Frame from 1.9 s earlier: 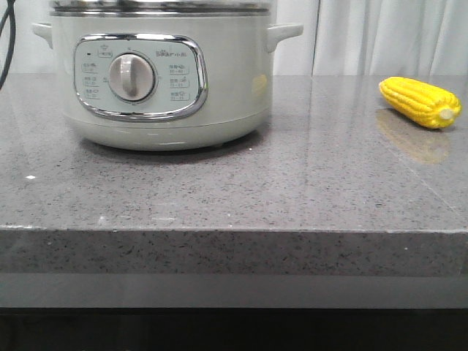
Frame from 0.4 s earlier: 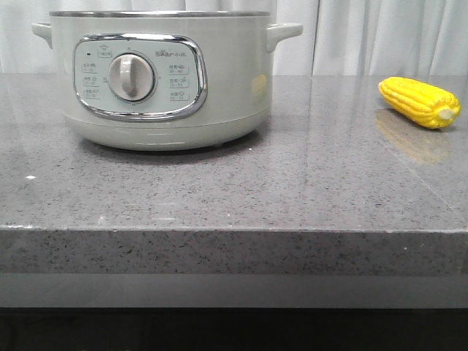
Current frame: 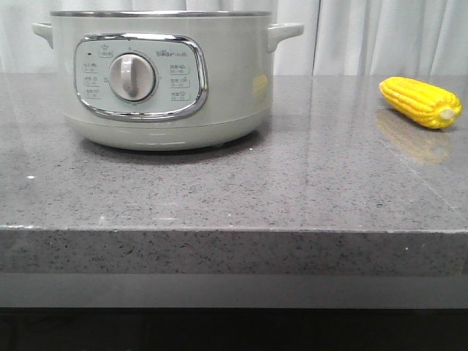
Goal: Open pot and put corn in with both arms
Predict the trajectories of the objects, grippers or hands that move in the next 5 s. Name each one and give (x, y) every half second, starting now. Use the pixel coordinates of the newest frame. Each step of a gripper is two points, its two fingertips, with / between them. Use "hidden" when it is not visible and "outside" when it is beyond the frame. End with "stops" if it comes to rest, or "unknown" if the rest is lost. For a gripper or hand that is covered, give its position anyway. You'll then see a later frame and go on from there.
yellow corn cob: (420, 102) (420, 102) (420, 102) (419, 72) (419, 22) hidden hidden (197, 6) hidden hidden hidden
robot's right gripper: outside (429, 47)/outside (404, 91)/(443, 93) (404, 111)/(437, 112) (406, 57)/(436, 58) outside outside outside/(213, 0) (182, 19)/(221, 23) outside outside

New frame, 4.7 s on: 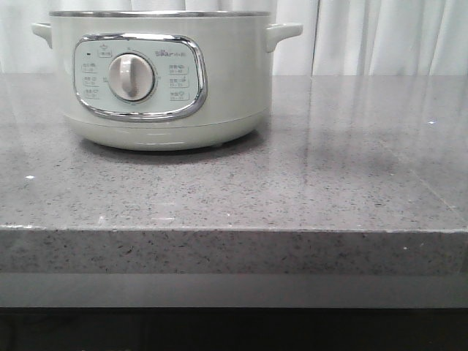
glass pot lid with steel rim: hidden hidden hidden hidden hidden hidden (142, 1) (155, 2) (159, 4) stops

